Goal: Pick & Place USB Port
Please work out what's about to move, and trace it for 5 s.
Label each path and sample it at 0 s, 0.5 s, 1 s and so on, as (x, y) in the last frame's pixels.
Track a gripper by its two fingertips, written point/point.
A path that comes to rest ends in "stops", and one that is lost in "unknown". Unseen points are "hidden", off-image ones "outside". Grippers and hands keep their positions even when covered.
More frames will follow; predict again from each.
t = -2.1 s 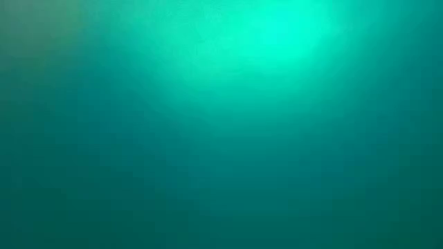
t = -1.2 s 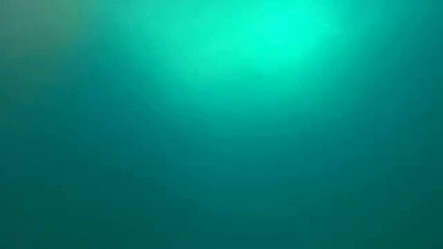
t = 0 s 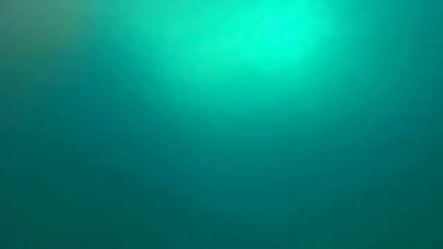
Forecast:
robot's left gripper: (111, 65)/(111, 64) (119, 55)/(119, 53) outside outside (123, 44)/(124, 43) (130, 43)/(131, 42) (134, 40)/(135, 39) (136, 36)/(137, 35) (142, 32)/(143, 31) (144, 29)/(145, 28) (147, 28)/(148, 27)
robot's right gripper: (335, 18)/(335, 18) (355, 10)/(355, 10) outside outside (309, 5)/(309, 6) (291, 85)/(294, 85) (278, 125)/(279, 126) (276, 134)/(278, 132) (283, 146)/(285, 146) (293, 146)/(293, 146) (292, 66)/(292, 66)

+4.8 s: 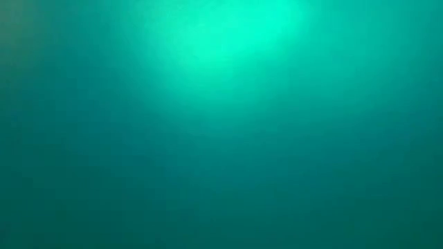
robot's left gripper: (148, 28)/(148, 27) (150, 28)/(150, 27) (158, 36)/(159, 34) (166, 23)/(167, 22) (131, 54)/(132, 53) (106, 107)/(107, 107) (124, 118)/(122, 118) (122, 130)/(120, 131) (123, 127)/(123, 127) (136, 27)/(137, 24) outside
robot's right gripper: (283, 112)/(283, 112) outside outside (400, 54)/(386, 67) outside outside outside outside outside outside outside

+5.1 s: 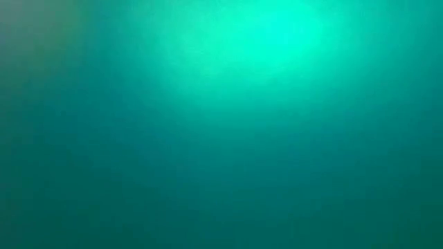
robot's left gripper: outside outside (32, 18)/outside (166, 54)/(177, 47) (190, 79)/(199, 69) (138, 88)/(144, 90) (99, 106)/(111, 108) (104, 113)/(117, 115) (102, 126)/(111, 126) (107, 135)/(109, 135) (133, 112)/(133, 112)
robot's right gripper: outside outside outside outside (298, 45)/(303, 47) (268, 91)/(272, 95) (263, 52)/(266, 59) (256, 8)/(258, 19) outside/(264, 6) outside/(262, 2) outside

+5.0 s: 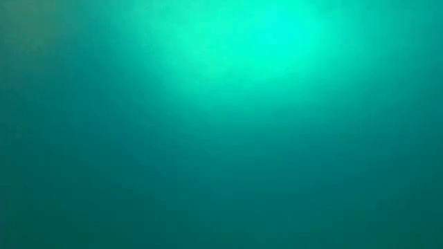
robot's left gripper: (133, 112)/(133, 112) (108, 87)/(109, 87) (122, 120)/(135, 115) (108, 128)/(126, 126) (93, 135)/(112, 135) (98, 135)/(116, 134) (114, 127)/(130, 123) (114, 136)/(129, 134) (123, 134)/(124, 134) (168, 74)/(169, 74) outside

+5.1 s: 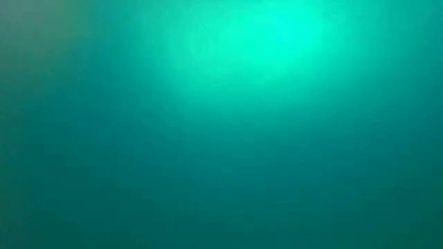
robot's left gripper: outside outside outside outside outside outside outside outside outside (43, 42)/(53, 35) (18, 58)/(15, 53)

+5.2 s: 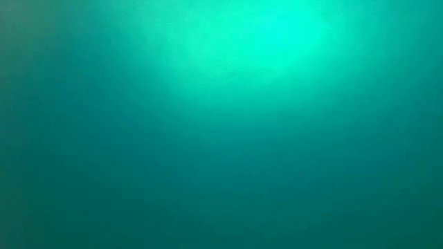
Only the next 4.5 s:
robot's left gripper: (8, 78)/(5, 76) (139, 103)/(152, 95) (189, 88)/(198, 76) (197, 101)/(204, 98) (190, 117)/(200, 116) (186, 130)/(199, 131) (186, 129)/(200, 130) (196, 129)/(212, 127) (206, 132)/(216, 133) (207, 125)/(216, 126)
robot's right gripper: outside outside (267, 28)/(271, 41) (264, 20)/(268, 36) (268, 8)/(272, 27) outside/(267, 13) outside outside outside outside

